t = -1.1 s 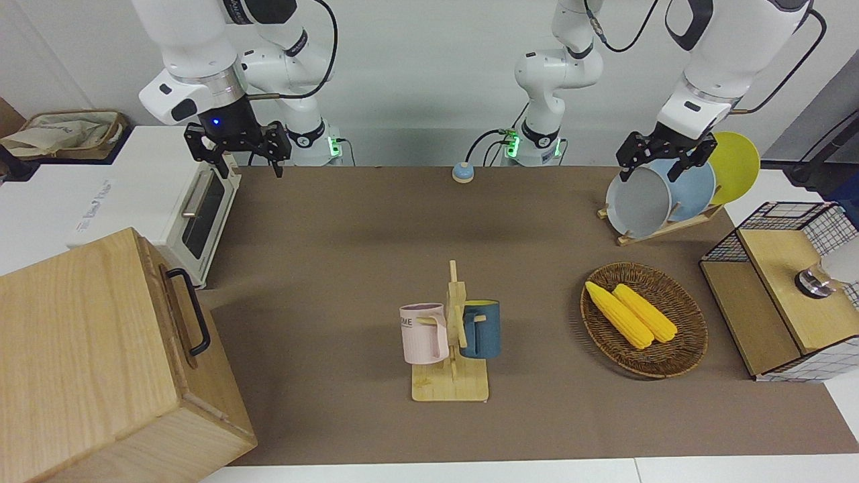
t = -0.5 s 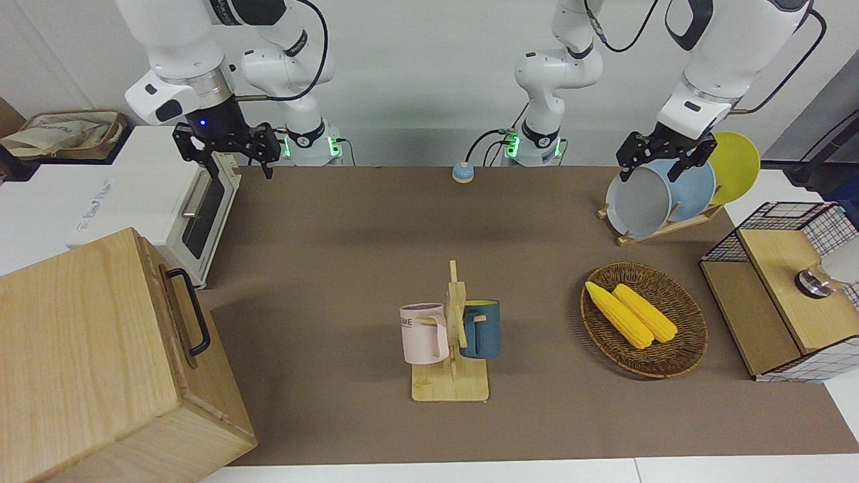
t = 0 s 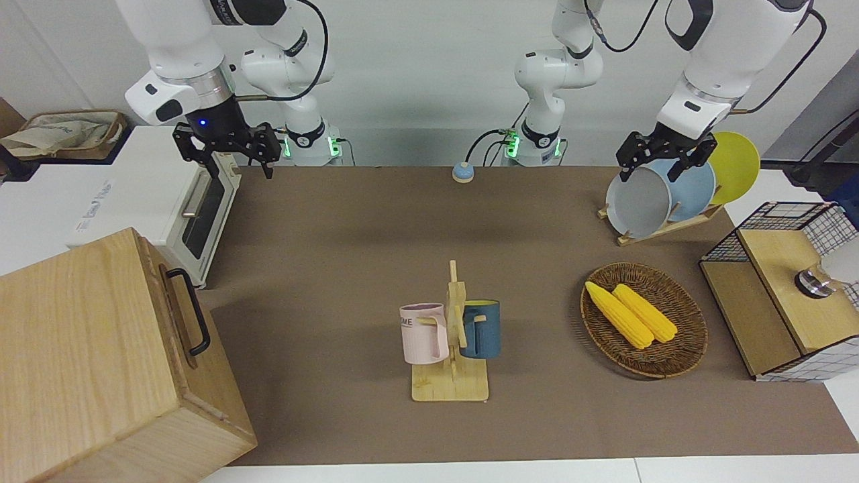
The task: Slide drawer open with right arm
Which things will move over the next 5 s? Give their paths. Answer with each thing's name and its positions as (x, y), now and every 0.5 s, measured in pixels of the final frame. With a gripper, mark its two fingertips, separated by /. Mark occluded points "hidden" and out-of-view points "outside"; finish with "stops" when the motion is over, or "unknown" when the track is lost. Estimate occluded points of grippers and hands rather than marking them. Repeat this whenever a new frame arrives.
wooden drawer with black handle: (123, 360) (123, 360) (123, 360) (123, 360) (123, 360) (123, 360) (123, 360) (123, 360) (123, 360) (131, 356) (167, 339)
left gripper: (213, 177)/(268, 177) (228, 168)/(287, 176) (235, 171)/(292, 184) (237, 221)/(280, 237) (219, 253)/(254, 271) (195, 280)/(225, 299) (186, 290)/(214, 309) (178, 300)/(205, 319) (183, 309)/(195, 319) (193, 306)/(201, 316) (235, 288)/(242, 297)

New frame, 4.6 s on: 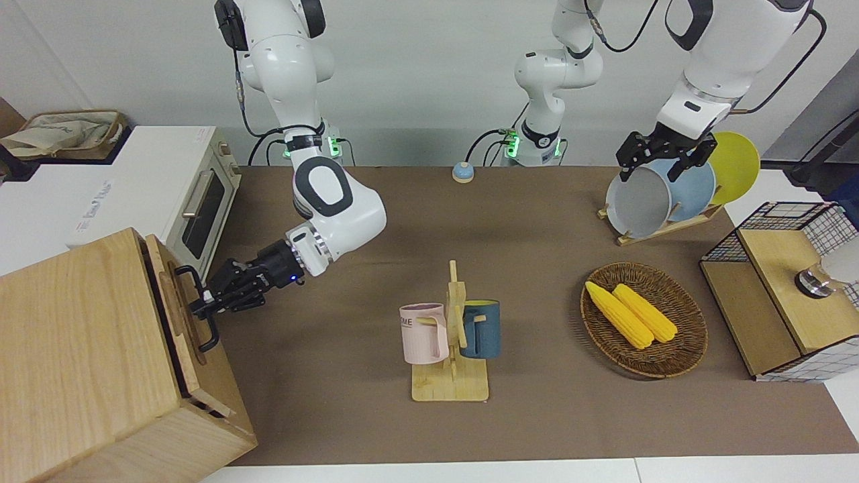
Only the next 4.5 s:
wooden drawer with black handle: (132, 356) (176, 334) (220, 313) (250, 299) stops
left gripper: (193, 306)/(201, 315) (245, 283)/(252, 292) (297, 261)/(303, 269) (331, 246)/(337, 254) (331, 246)/(337, 254) (335, 234)/(348, 255) (343, 223)/(362, 249) (352, 215)/(375, 241) (331, 187)/(370, 206) (252, 163)/(306, 168)

